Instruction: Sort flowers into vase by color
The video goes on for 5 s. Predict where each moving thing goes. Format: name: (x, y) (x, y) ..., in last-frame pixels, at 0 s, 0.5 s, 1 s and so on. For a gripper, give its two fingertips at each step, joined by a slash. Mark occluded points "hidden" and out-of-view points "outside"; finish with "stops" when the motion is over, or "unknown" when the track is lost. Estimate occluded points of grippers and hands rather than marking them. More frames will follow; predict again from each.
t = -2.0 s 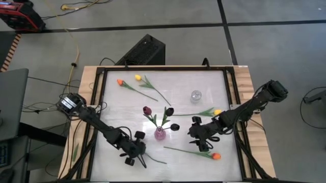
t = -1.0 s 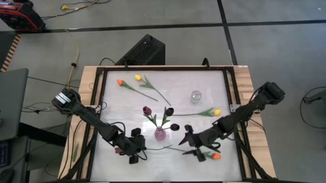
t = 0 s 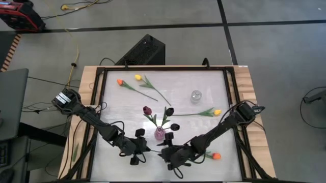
dark red tulip: (141, 150) (141, 150) (141, 151) (142, 154) (142, 155) (143, 172) (122, 161) (121, 155) (120, 152) (122, 145) (129, 137)
robot's left gripper: (150, 150)/(150, 150) (150, 151)/(150, 151) (150, 150)/(150, 150) (150, 152)/(150, 152) (147, 153)/(147, 153) (146, 142)/(146, 142) (144, 147)/(144, 147) (144, 150)/(144, 151) (147, 147)/(145, 153) (146, 147)/(146, 147) (144, 140)/(144, 140)
robot's right gripper: (158, 155)/(158, 146) (161, 151)/(161, 147) (163, 145)/(163, 145) (162, 141)/(163, 141) (164, 146)/(164, 145) (163, 158)/(163, 157) (152, 150)/(152, 150) (149, 148)/(149, 147) (149, 147)/(149, 146) (149, 149)/(149, 147) (153, 154)/(152, 145)

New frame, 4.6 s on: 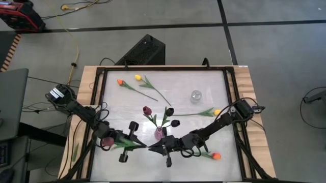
dark red tulip: (122, 144) (130, 135) (138, 126) (144, 120) (147, 118) (151, 118) (155, 119) (158, 122) (161, 127) stops
robot's left gripper: (146, 147)/(146, 147) (144, 137)/(144, 137) (150, 127)/(150, 127) (155, 125)/(155, 125) (155, 123)/(155, 123) (157, 124)/(157, 124) (159, 125)/(159, 125) (160, 127)/(160, 127) (159, 127)/(160, 132) (151, 131)/(150, 136) (142, 134)/(140, 139)
robot's right gripper: (149, 150)/(149, 147) (157, 155)/(156, 145) (171, 156)/(171, 147) (172, 157)/(172, 147) (172, 155)/(172, 146) (164, 144)/(166, 135) (161, 143)/(162, 135) (160, 142)/(162, 134) (162, 143)/(163, 135) (168, 143)/(170, 134) (183, 150)/(183, 141)

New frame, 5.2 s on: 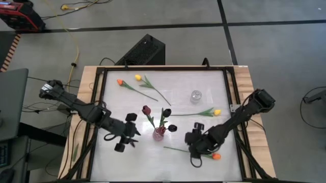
yellow tulip: (203, 113) (203, 113) (203, 113) (202, 112) (201, 111) (200, 110) (199, 107) (195, 86) (197, 72) (204, 71) (209, 71)
robot's left gripper: (140, 136)/(138, 141) (143, 146)/(140, 152) (136, 143)/(133, 148) (133, 148)/(129, 153) (130, 153)/(126, 157) (130, 153)/(126, 157) (130, 153)/(126, 157) (131, 152)/(127, 156) (132, 150)/(129, 155) (138, 140)/(136, 145) (142, 135)/(140, 140)
robot's right gripper: (188, 144)/(189, 135) (188, 121)/(190, 113) (186, 115)/(191, 111) (188, 108)/(196, 109) (191, 111)/(198, 114) (193, 114)/(197, 116) (196, 118)/(197, 119) (192, 96)/(192, 96) (201, 78)/(201, 78) (215, 74)/(215, 74) (213, 79)/(213, 79)

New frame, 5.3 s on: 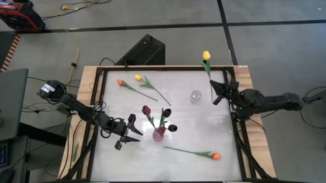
yellow tulip: (208, 70) (216, 66) (204, 63) (195, 71) (191, 77) (190, 80) stops
yellow tulip: (150, 87) (150, 87) (150, 87) (150, 87) (150, 87) (150, 87) (150, 87) (150, 87) (147, 90) (143, 93) (143, 90)
orange tulip: (132, 88) (132, 88) (132, 88) (132, 88) (132, 88) (132, 88) (132, 88) (132, 88) (128, 91) (122, 95) (121, 97)
robot's left gripper: (143, 135)/(140, 141) (147, 129)/(145, 134) (149, 125)/(148, 130) (149, 129)/(147, 134) (148, 131)/(146, 135) (148, 130)/(146, 135) (147, 109)/(148, 113) (150, 88)/(150, 92) (156, 91)/(155, 94) (153, 93)/(153, 93) (153, 88)/(153, 88)
robot's right gripper: (211, 81)/(211, 81) (211, 76)/(212, 76) (202, 73)/(203, 73) (196, 78)/(196, 78) (194, 85)/(196, 83) (193, 92)/(197, 86) (192, 116)/(194, 110) (184, 131)/(186, 124) (183, 139)/(185, 132) (183, 139)/(185, 133) (181, 141)/(183, 134)

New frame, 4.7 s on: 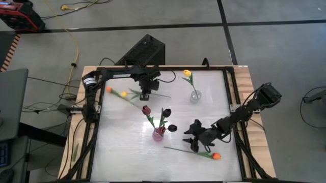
yellow tulip: (141, 94) (144, 88) (146, 91) (149, 92) (151, 92) (151, 91) (150, 91) (154, 94) (185, 84) (211, 78) (216, 78)
robot's left gripper: (149, 94)/(149, 94) (151, 85)/(151, 85) (151, 78)/(151, 78) (158, 82)/(158, 82) (159, 82)/(159, 82) (158, 82)/(158, 82) (158, 79)/(158, 79) (154, 72)/(154, 75) (138, 65)/(139, 69) (143, 92)/(143, 96) (145, 99)/(145, 103)
robot's right gripper: (182, 140)/(184, 134) (180, 142)/(181, 134) (178, 113)/(177, 109) (173, 86)/(171, 83) (166, 81)/(164, 78) (161, 78)/(159, 76) (159, 77)/(158, 76) (159, 80)/(159, 80) (189, 80)/(189, 80) (200, 87)/(201, 87) (205, 83)/(205, 83)

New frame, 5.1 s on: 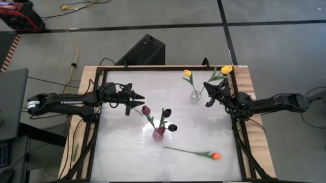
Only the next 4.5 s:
yellow tulip: (216, 77) (212, 76) (209, 78) (207, 78) (208, 77) (212, 80) stops
orange tulip: (199, 154) (199, 154) (199, 154) (199, 154) (199, 154) (199, 154) (199, 154) (199, 154) (198, 152) (194, 130)
robot's left gripper: (145, 98)/(145, 102) (145, 98)/(145, 102) (144, 99)/(144, 103) (144, 103)/(144, 107) (144, 106)/(144, 110) (143, 111)/(143, 115) (145, 122)/(145, 127) (147, 128)/(147, 132) stops
robot's right gripper: (204, 83)/(204, 82) (201, 82)/(202, 81) (198, 84)/(200, 82) (193, 90)/(197, 85) (196, 100)/(200, 94) (196, 131)/(197, 124) (189, 155)/(189, 147) (192, 157)/(193, 150) (198, 154)/(198, 153) (186, 131)/(186, 131)

